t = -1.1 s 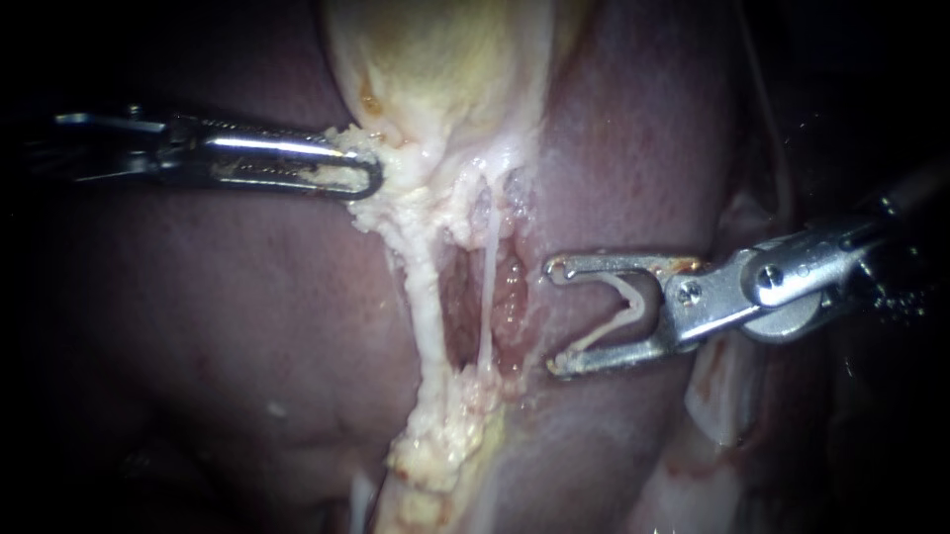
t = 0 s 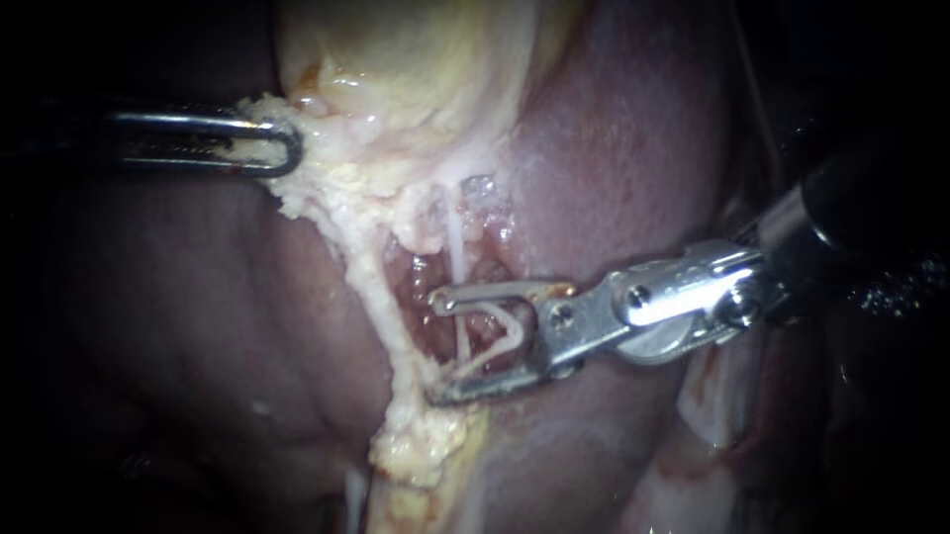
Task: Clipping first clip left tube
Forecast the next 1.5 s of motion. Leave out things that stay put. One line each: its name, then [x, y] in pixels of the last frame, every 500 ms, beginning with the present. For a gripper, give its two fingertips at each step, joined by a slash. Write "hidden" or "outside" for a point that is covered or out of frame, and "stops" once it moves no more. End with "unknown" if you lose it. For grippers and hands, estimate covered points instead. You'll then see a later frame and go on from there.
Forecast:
white surgical clip: [479, 341] [439, 360] [416, 381] [399, 422]
right gripper: [432, 300]/[429, 396] [390, 322]/[386, 415] [361, 344]/[365, 436] [338, 389]/[348, 477]

